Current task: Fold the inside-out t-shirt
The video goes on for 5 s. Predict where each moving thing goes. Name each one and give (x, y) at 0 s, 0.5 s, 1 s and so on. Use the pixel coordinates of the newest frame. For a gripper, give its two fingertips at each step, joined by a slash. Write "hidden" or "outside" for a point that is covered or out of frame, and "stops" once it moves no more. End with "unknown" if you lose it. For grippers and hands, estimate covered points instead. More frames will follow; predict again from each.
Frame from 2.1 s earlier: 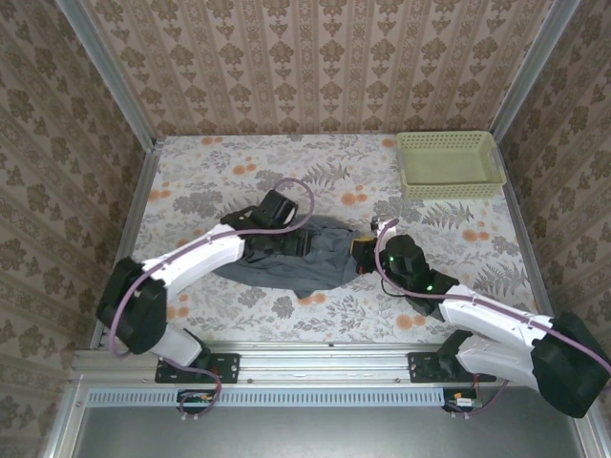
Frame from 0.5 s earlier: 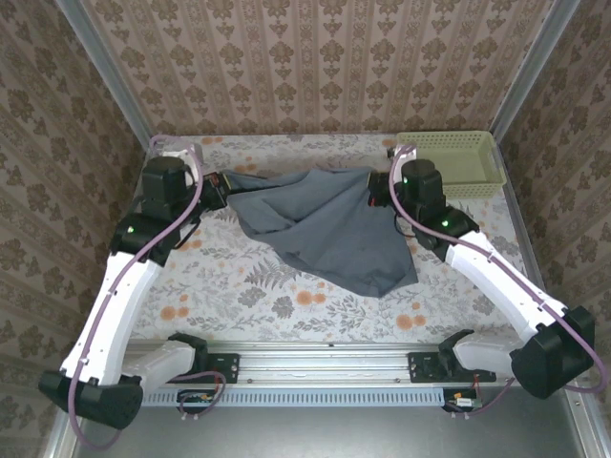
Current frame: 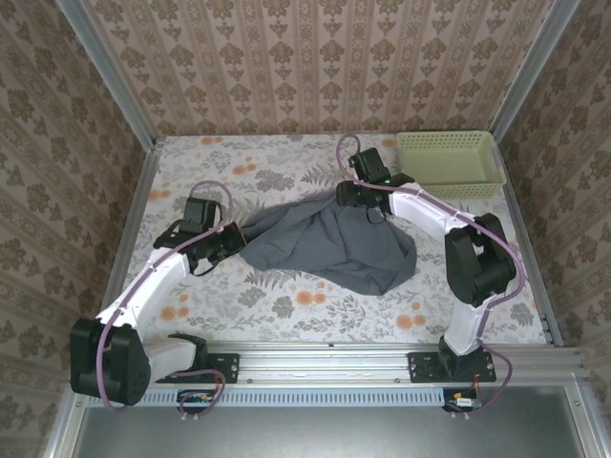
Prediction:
dark gray t-shirt: (334, 243) (327, 244) (327, 244) (327, 244) (322, 245) (322, 255) stops
robot's left gripper: (241, 243)/(241, 243) (236, 240)/(265, 239) (258, 230)/(287, 233) (276, 230)/(277, 230) (246, 211)/(246, 211) (247, 236)/(248, 236) stops
robot's right gripper: (342, 195)/(359, 194) (323, 242)/(346, 236) (317, 253)/(344, 251) (338, 247)/(339, 247) (377, 213)/(378, 213) (354, 233)/(372, 228) (300, 259)/(310, 253) (316, 237)/(327, 233) (304, 248)/(315, 242) (309, 258)/(322, 252) (310, 255)/(323, 249)

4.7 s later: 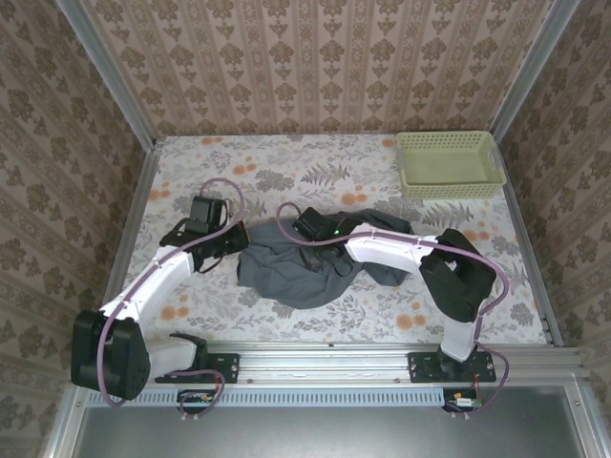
robot's right gripper: (310, 256)/(325, 250) (311, 255)/(318, 251) (306, 249)/(309, 247) (315, 251)/(322, 247) (315, 251)/(315, 251) (316, 231)/(317, 230) (296, 238)/(308, 231) (321, 263)/(333, 254) (313, 261)/(321, 253) (310, 260)/(310, 259) (322, 240)/(323, 240)

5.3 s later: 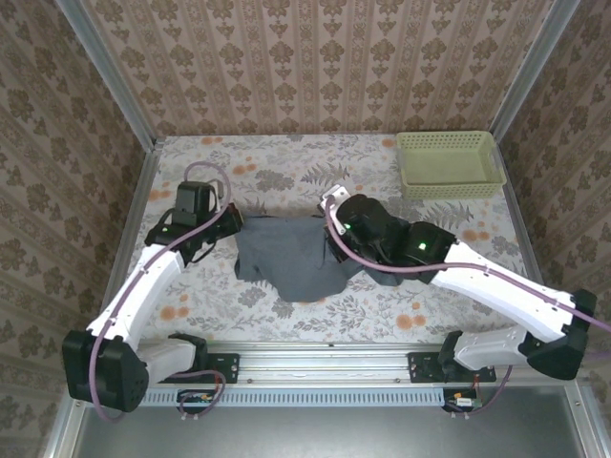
robot's left gripper: (238, 218)/(238, 218) (237, 250)/(238, 250) (235, 256)/(236, 256) (236, 255)/(236, 255) (236, 255)/(237, 255) (237, 255)/(237, 255) (236, 254)/(236, 254) (236, 252)/(236, 251) (224, 249)/(245, 244) (277, 244)/(306, 254) (274, 243)/(286, 246)
robot's right gripper: (330, 224)/(331, 224) (308, 235)/(317, 229) (325, 248)/(342, 242) (308, 246)/(323, 241) (297, 246)/(313, 238) (294, 232)/(295, 232) (310, 203)/(311, 203) (289, 224)/(290, 223) (313, 233)/(330, 225) (344, 235)/(364, 232) (347, 240)/(368, 238)

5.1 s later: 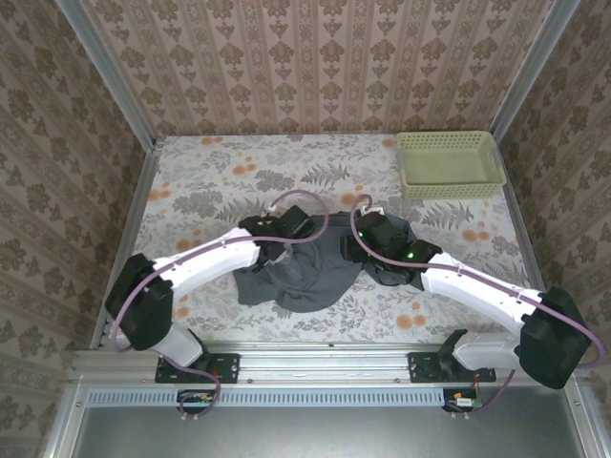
dark gray t-shirt: (323, 259) (323, 259) (323, 259) (323, 259) (323, 259) (321, 252) (324, 251) (328, 252) (328, 253) (313, 253) (297, 253)
robot's left gripper: (267, 246)/(274, 247) (259, 254)/(260, 254) (263, 251)/(270, 250) (268, 254)/(272, 254) (265, 244)/(265, 244) (264, 213)/(264, 213) (278, 223)/(299, 225) (258, 269)/(276, 267) (265, 228)/(266, 228) (170, 128)/(170, 128) (306, 202)/(316, 204)
robot's right gripper: (347, 241)/(367, 239) (298, 254)/(316, 246) (290, 262)/(304, 256) (297, 256)/(302, 254) (318, 245)/(318, 244) (363, 207)/(364, 207) (402, 235)/(403, 235) (401, 241)/(402, 241) (394, 214)/(395, 214) (350, 149)/(351, 149) (390, 221)/(403, 225)

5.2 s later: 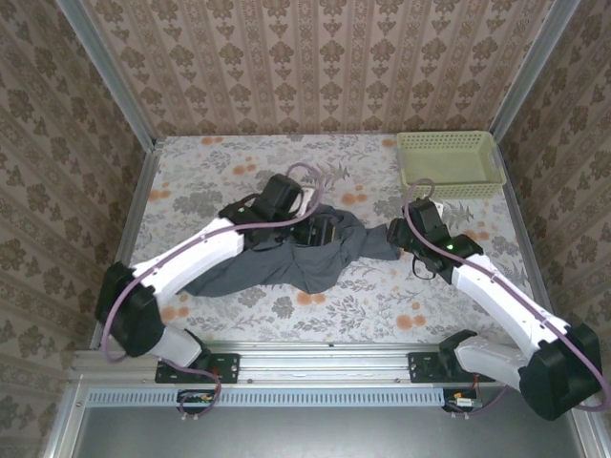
dark gray t-shirt: (291, 253) (288, 250) (286, 250) (285, 236) (284, 231) (282, 238) (280, 245) stops
robot's left gripper: (308, 229)/(329, 233) (239, 243)/(262, 236) (258, 247)/(262, 246) (225, 209)/(225, 209) (244, 286)/(245, 286) (247, 254)/(247, 254) (236, 244)/(237, 244) (240, 238)/(256, 236) (289, 242)/(309, 246) (298, 237)/(299, 237) (286, 213)/(287, 213)
robot's right gripper: (396, 229)/(418, 235) (323, 215)/(346, 215) (314, 221)/(319, 221) (340, 177)/(341, 177) (367, 241)/(379, 241) (328, 251)/(356, 243) (333, 235)/(334, 235) (323, 199)/(324, 199) (320, 197)/(321, 197) (323, 196)/(324, 196) (330, 216)/(350, 211)

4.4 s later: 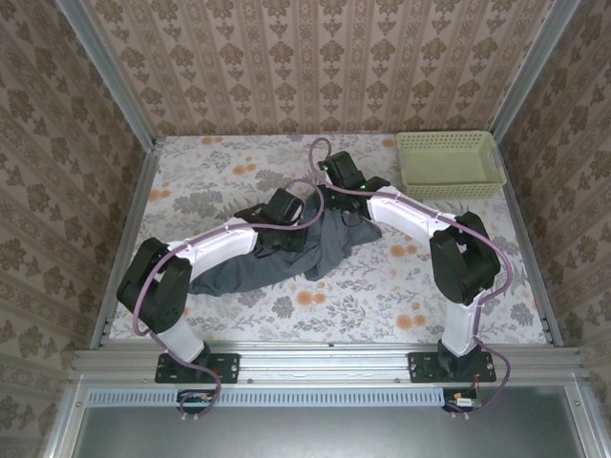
robot's left gripper: (299, 241)/(300, 241) (288, 213)/(288, 213) (286, 213)/(286, 213) (286, 211)/(290, 211) (280, 232)/(295, 233) (290, 244)/(300, 244) (291, 240)/(291, 240) (283, 246)/(283, 246) (285, 246)/(285, 246) (277, 237)/(278, 237) (283, 260)/(299, 260)
robot's right gripper: (322, 196)/(323, 196) (327, 213)/(345, 209) (303, 243)/(316, 236) (314, 229)/(316, 228) (312, 225)/(312, 225) (309, 231)/(310, 231) (324, 227)/(325, 227) (315, 236)/(330, 233) (308, 247)/(322, 242) (324, 237)/(325, 237) (314, 249)/(315, 249)

